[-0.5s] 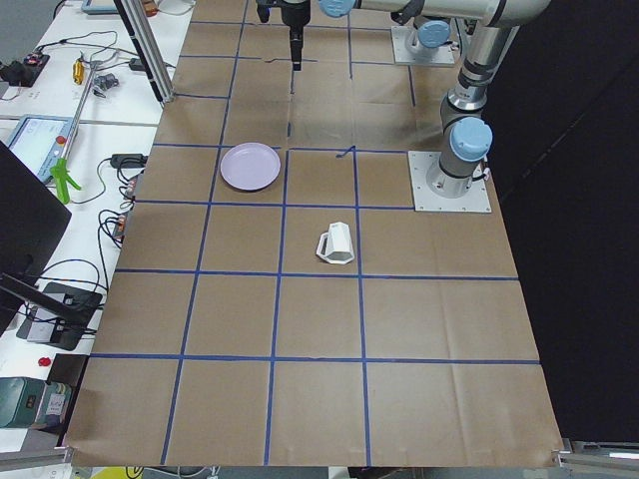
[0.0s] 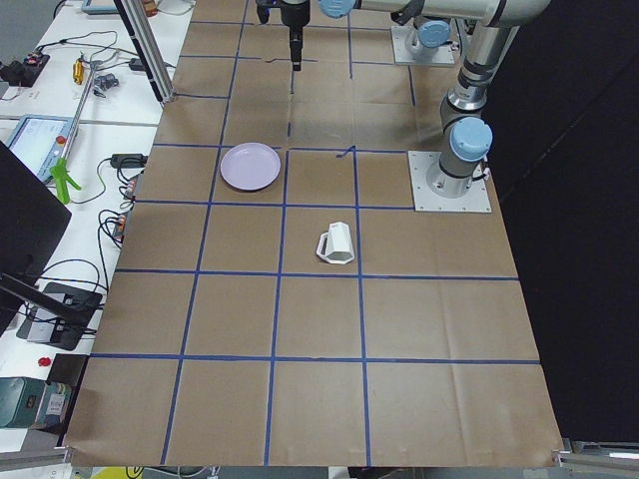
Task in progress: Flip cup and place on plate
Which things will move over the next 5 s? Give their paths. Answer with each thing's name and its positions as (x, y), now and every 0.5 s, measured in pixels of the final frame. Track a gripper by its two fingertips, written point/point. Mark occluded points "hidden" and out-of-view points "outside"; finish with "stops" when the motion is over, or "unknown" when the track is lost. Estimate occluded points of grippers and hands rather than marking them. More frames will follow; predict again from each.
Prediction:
robot's left gripper: (297, 72)/(298, 52) (295, 82)/(296, 61) (298, 130)/(300, 105) (325, 204)/(327, 173) (339, 237)/(343, 203) (341, 258)/(345, 224) (344, 263)/(349, 235) (339, 261)/(343, 237) (335, 253)/(338, 233) (336, 245)/(338, 232) (337, 236)/(338, 235)

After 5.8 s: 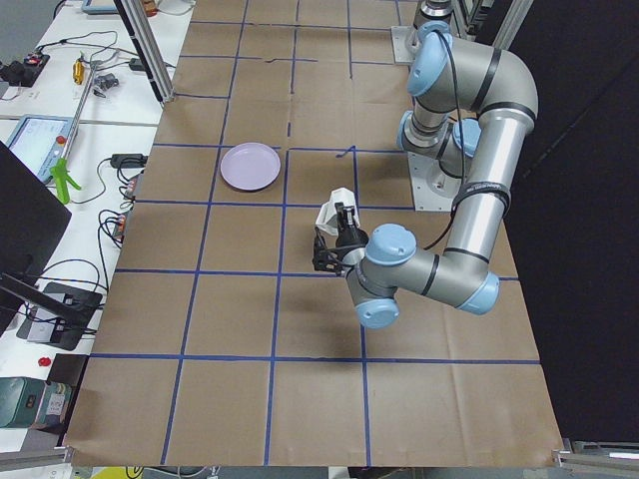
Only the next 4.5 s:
white faceted cup: (337, 212) (326, 184) (271, 148) (259, 144) (251, 144) (244, 145) (245, 150) (248, 155) stops
robot's left gripper: (338, 202)/(338, 200) (313, 167)/(313, 165) (271, 135)/(271, 133) (252, 98)/(253, 97) (242, 111)/(243, 110) (247, 136)/(247, 135) (249, 145)/(250, 143) (247, 142)/(255, 129) (271, 113)/(278, 94) (295, 82)/(294, 61)

